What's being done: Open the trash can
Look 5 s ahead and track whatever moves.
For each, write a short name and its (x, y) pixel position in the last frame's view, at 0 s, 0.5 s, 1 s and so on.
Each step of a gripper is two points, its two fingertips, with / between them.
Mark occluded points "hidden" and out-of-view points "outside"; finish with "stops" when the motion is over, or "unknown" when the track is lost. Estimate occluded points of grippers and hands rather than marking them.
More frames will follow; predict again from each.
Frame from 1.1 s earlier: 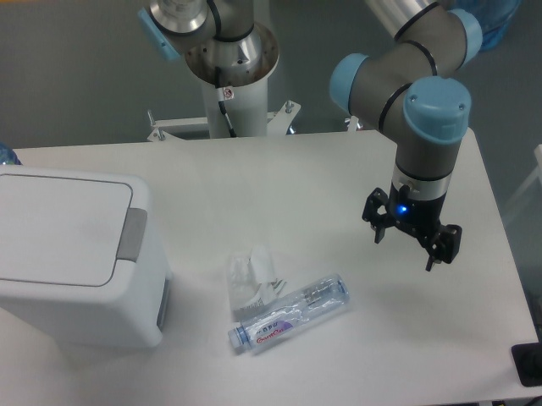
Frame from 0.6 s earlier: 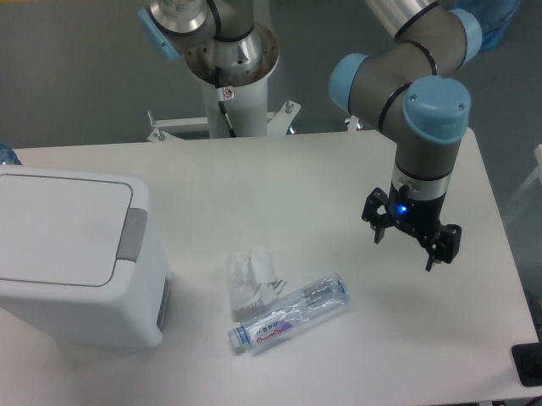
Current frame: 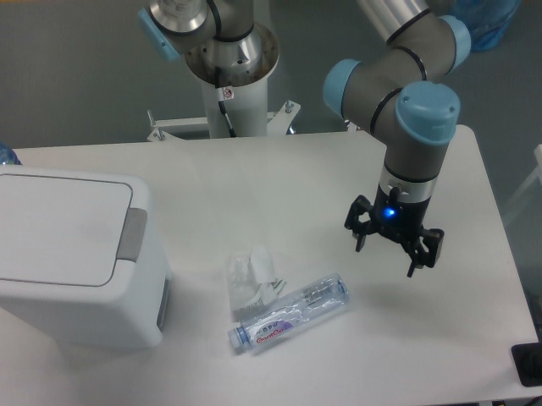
gripper: (415, 277)/(366, 256) (396, 288)/(341, 274) (352, 297)/(294, 283) (290, 285)/(226, 266) (237, 278)/(172, 256) (201, 283)/(140, 258) (201, 281)/(140, 256) (203, 281)/(142, 257) (204, 283)/(143, 259) (204, 283)/(144, 259) (217, 281)/(155, 258)

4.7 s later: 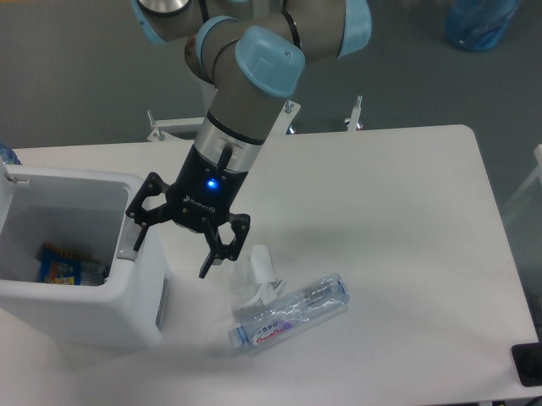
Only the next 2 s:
gripper: (204, 283)/(144, 259) (254, 277)/(189, 256) (348, 299)/(284, 281) (443, 290)/(383, 277) (468, 275)/(411, 259)

